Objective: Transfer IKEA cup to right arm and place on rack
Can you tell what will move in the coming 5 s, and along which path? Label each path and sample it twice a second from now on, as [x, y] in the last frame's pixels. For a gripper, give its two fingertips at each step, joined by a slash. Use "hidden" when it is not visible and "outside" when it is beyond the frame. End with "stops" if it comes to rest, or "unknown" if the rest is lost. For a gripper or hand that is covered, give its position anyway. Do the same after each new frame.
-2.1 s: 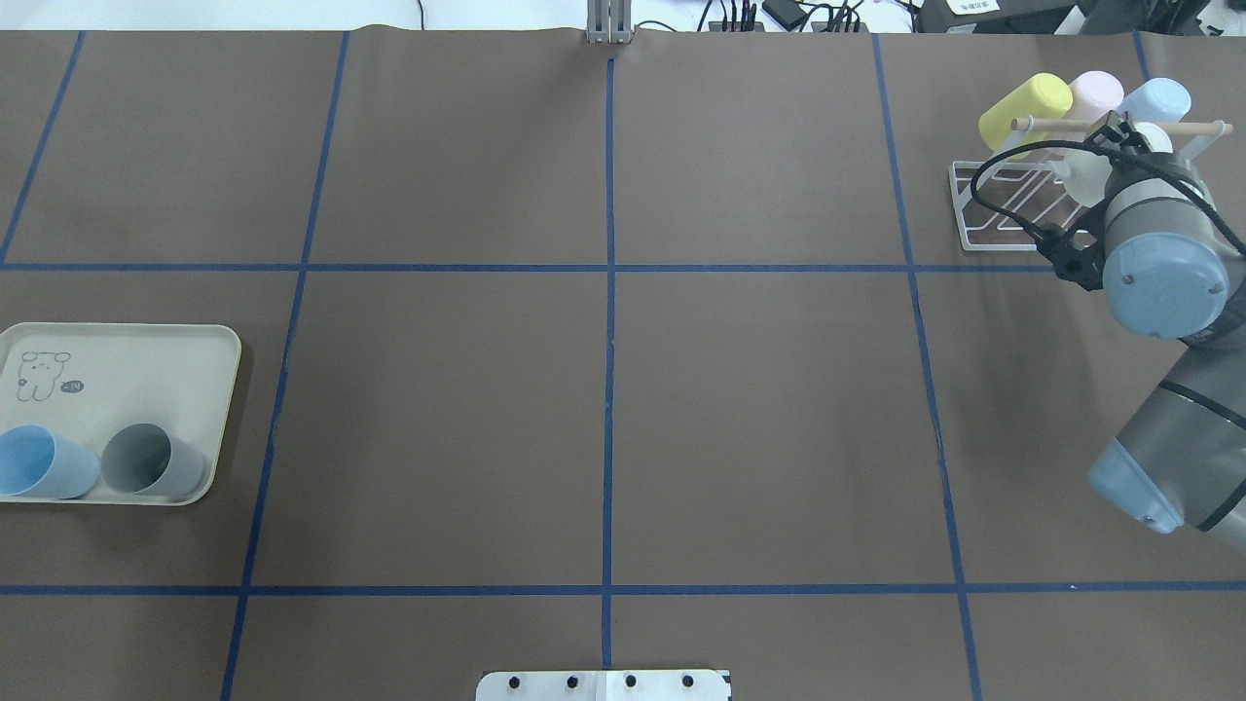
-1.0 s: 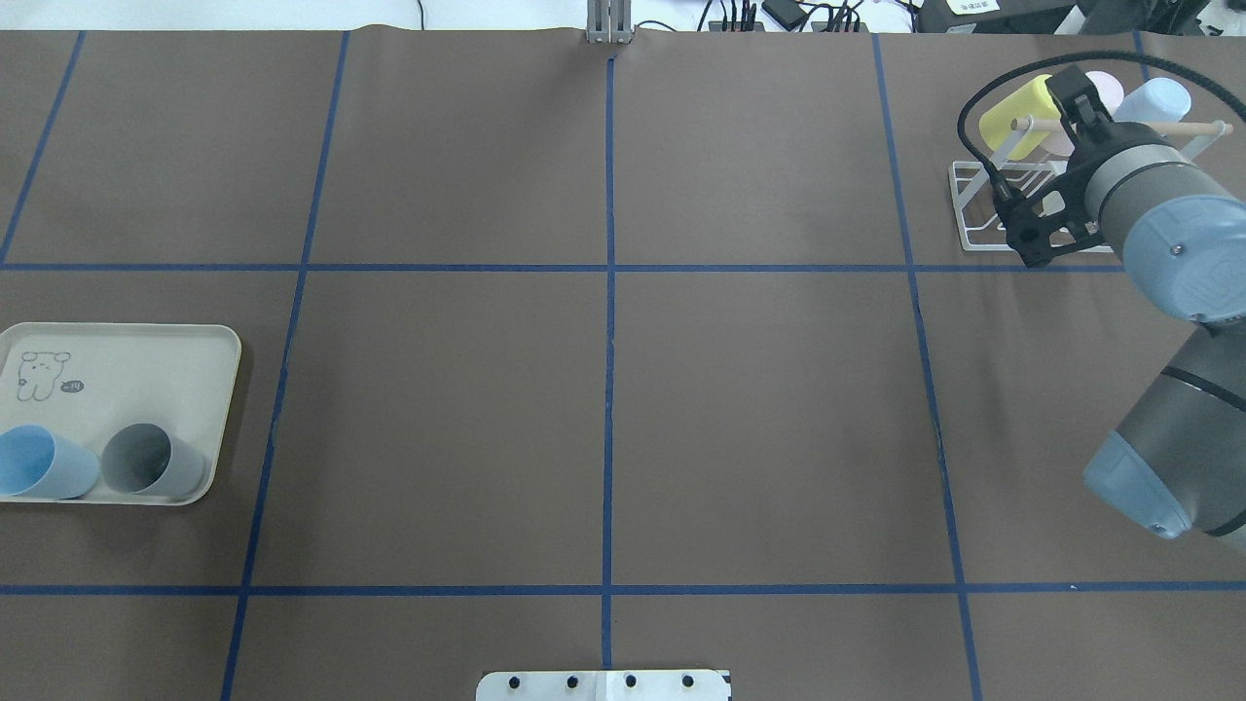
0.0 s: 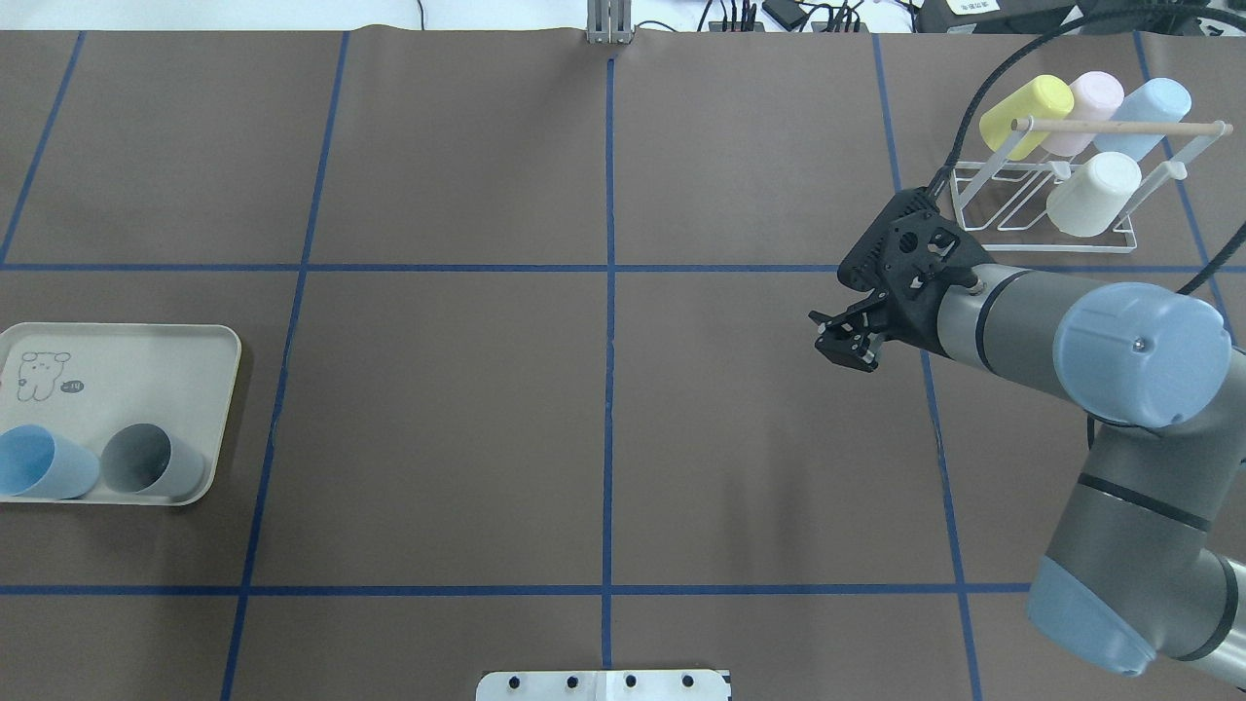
light blue cup: [43, 463] [43, 463] [43, 463] [44, 456] [41, 434] [49, 379] [143, 321] [347, 311] [497, 331] [542, 357] [564, 383]
robot's left gripper: outside outside/[26, 433] outside/[31, 447] [15, 444]/[16, 444] outside/[0, 418] outside [87, 307]/[87, 307] [324, 306]/[325, 306] [471, 334]/[472, 333] [505, 357]/[506, 357] [525, 385]/[526, 385]
robot's right gripper: [819, 316]/[872, 248] [778, 346]/[834, 284] [775, 350]/[831, 288] [773, 352]/[830, 290] [724, 371]/[778, 307] [627, 391]/[675, 326] [604, 419]/[643, 353] [601, 449]/[635, 375] [586, 451]/[619, 375] [584, 449]/[615, 368] [580, 449]/[610, 367]

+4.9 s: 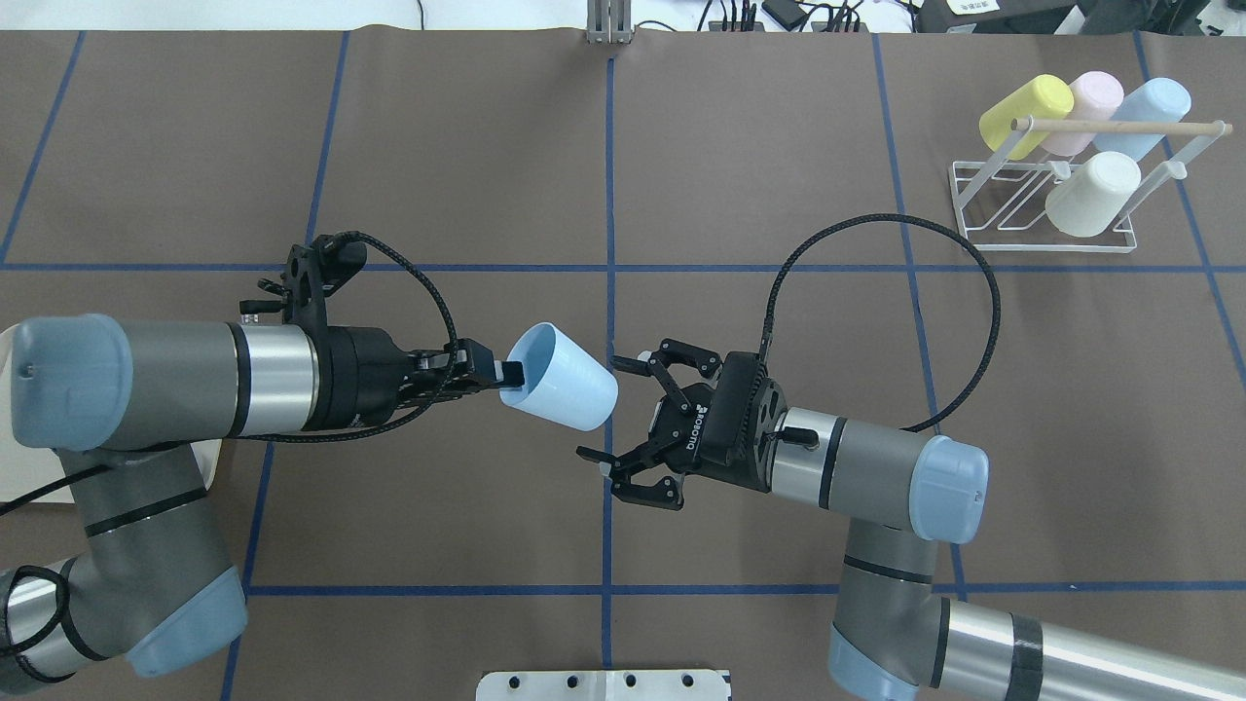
light blue cup: [559, 376] [573, 398] [578, 401] [582, 403] [582, 403] [584, 394] [587, 381] [593, 365] [662, 321] [787, 251] [912, 182]
robot's left gripper: [519, 377]/[521, 376] [534, 400]/[535, 400] [538, 404]/[539, 403] [541, 403]/[542, 403] [541, 403]/[543, 403] [542, 403]/[543, 402] [541, 397]/[556, 391] [486, 367]/[542, 343] [334, 339]/[402, 328] [43, 308]/[126, 322] outside
robot's right gripper: [580, 449]/[611, 367] [579, 449]/[610, 366] [580, 451]/[610, 368] [581, 456]/[610, 372] [579, 458]/[608, 373] [581, 445]/[607, 370] [586, 425]/[607, 364] [599, 400]/[620, 340] [648, 346]/[667, 287] [758, 276]/[770, 214] [934, 217]/[933, 148]

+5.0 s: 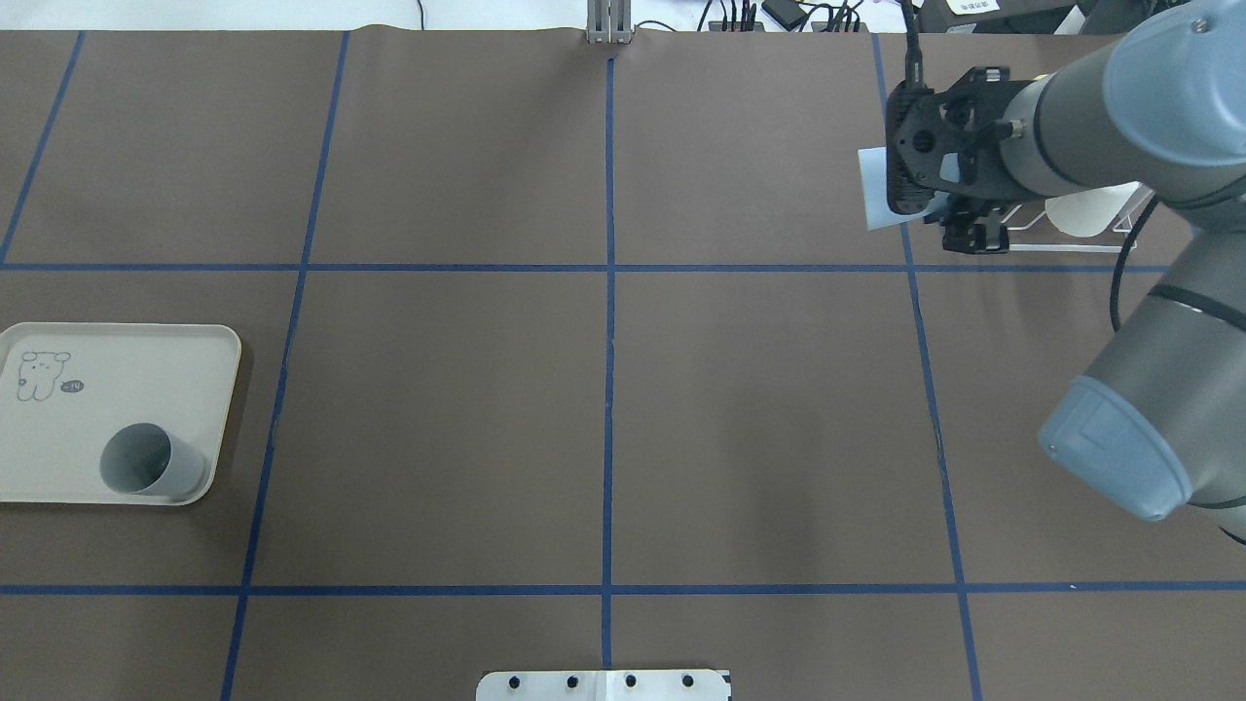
light blue cup: [909, 183] [1040, 138] [1096, 122] [1105, 125] [1084, 131] [1081, 135] [1085, 143] [1086, 150] [1075, 162] [1044, 179] hidden
robot's right gripper: [931, 218]/[930, 149] [1122, 130]/[1097, 63] [1155, 131]/[1118, 74] [1142, 146]/[1105, 92] [1119, 151]/[1085, 100] [1120, 158]/[1086, 108] [1124, 163]/[1089, 115] [1123, 169]/[1089, 121] [1117, 178]/[1080, 133] [1106, 181]/[1051, 125] [1042, 174]/[1001, 103]

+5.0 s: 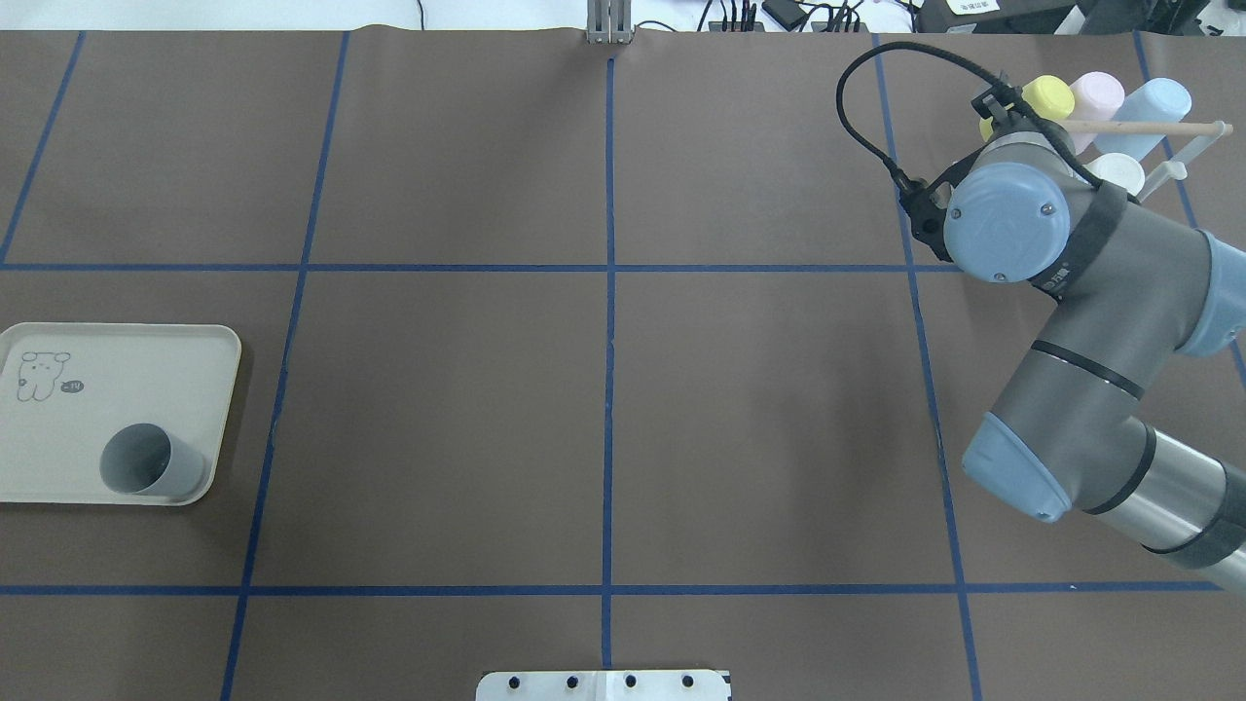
grey cup: [152, 461] [152, 461] [152, 461] [152, 461] [152, 461] [153, 453] [172, 409] [242, 370] [398, 362] [538, 360] [573, 392]
robot's left gripper: outside outside/[54, 345] [79, 407]/[147, 414] [59, 429]/[124, 436] [98, 446]/[131, 451] [117, 445]/[119, 445] [92, 399]/[93, 399] [208, 345]/[209, 345] [379, 356]/[379, 356] [495, 360]/[496, 360] [528, 393]/[530, 393]
robot's right gripper: [1044, 173]/[1002, 103] [943, 242]/[955, 154] [855, 286]/[896, 201] [842, 294]/[885, 210] [842, 296]/[885, 213] [820, 314]/[860, 231] [712, 346]/[746, 266] [642, 403]/[671, 325] [618, 444]/[643, 362] [608, 465]/[631, 380] [603, 473]/[626, 386]

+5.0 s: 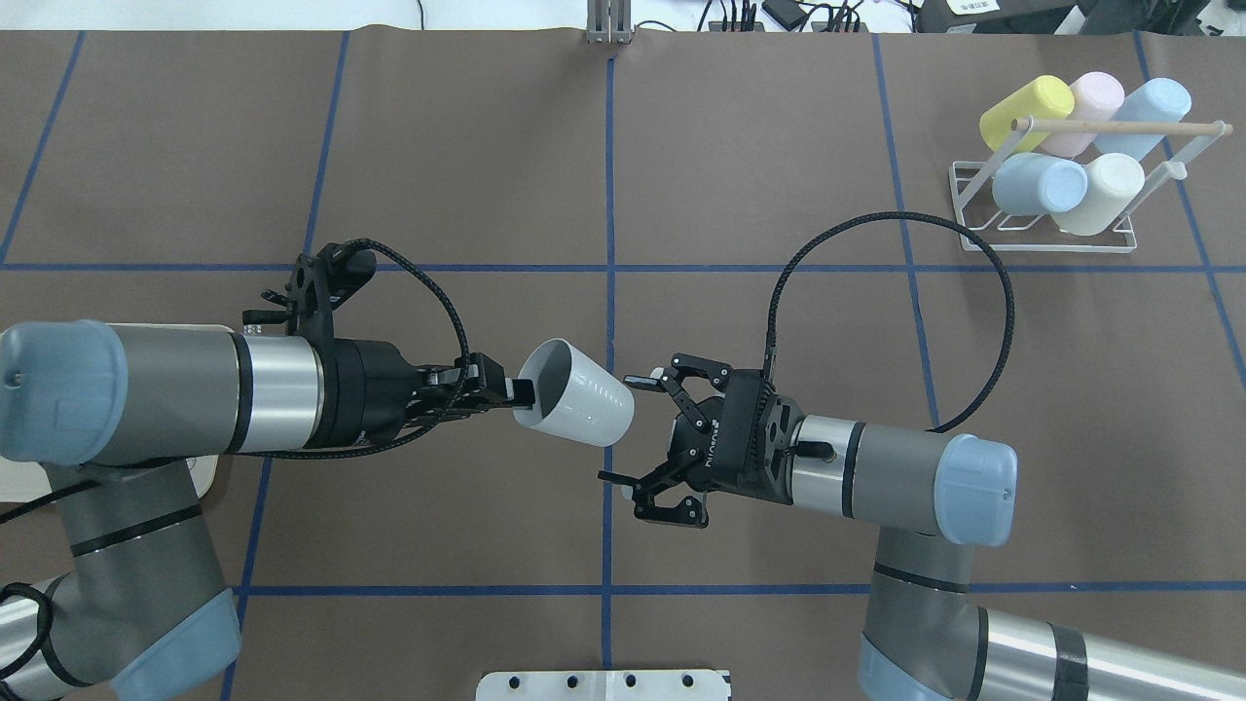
grey cup: [572, 391] [586, 419] [588, 420] [591, 418] [594, 416] [600, 412] [671, 332] [784, 255] [979, 221] [1158, 189] [1234, 177]
robot's left gripper: [528, 393]/[529, 392] [542, 419]/[544, 419] [544, 420]/[545, 420] [547, 420]/[548, 419] [547, 419]/[549, 419] [500, 412]/[552, 392] [379, 384]/[440, 369] [122, 348]/[196, 356] outside outside outside
robot's right gripper: [603, 473]/[626, 386] [595, 470]/[619, 383] [593, 469]/[616, 381] [592, 469]/[616, 382] [594, 459]/[610, 398] [603, 455]/[619, 395] [669, 376]/[690, 321] [793, 293]/[809, 234] [1011, 233]/[1008, 170] [1225, 199]/[1198, 142] outside

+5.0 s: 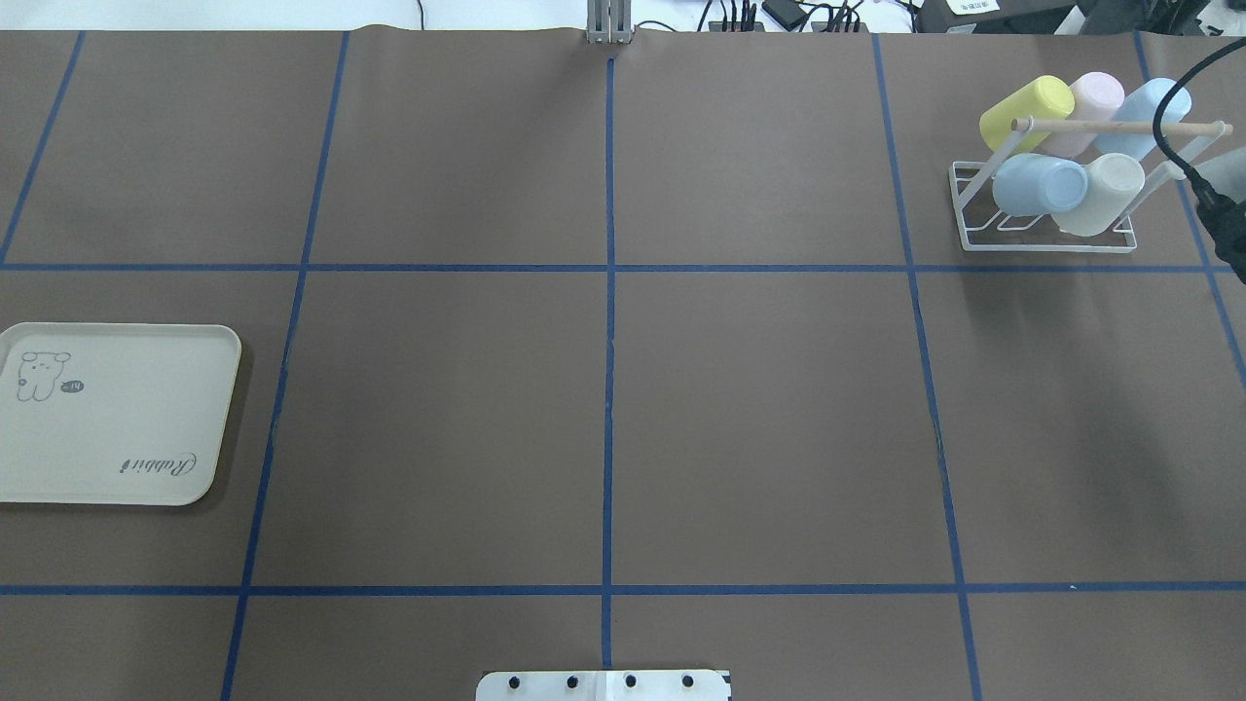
grey cup: [1234, 177] [1229, 164] [1224, 151] [1212, 153] [1198, 164] [1188, 173] [1168, 191] stops
robot's right gripper: outside outside outside outside/[1244, 95] outside/[1230, 109] outside/[1221, 120] outside/[1197, 127] [1233, 164]/[1173, 115] [1205, 147]/[1160, 88] [1244, 171]/[1244, 92] outside

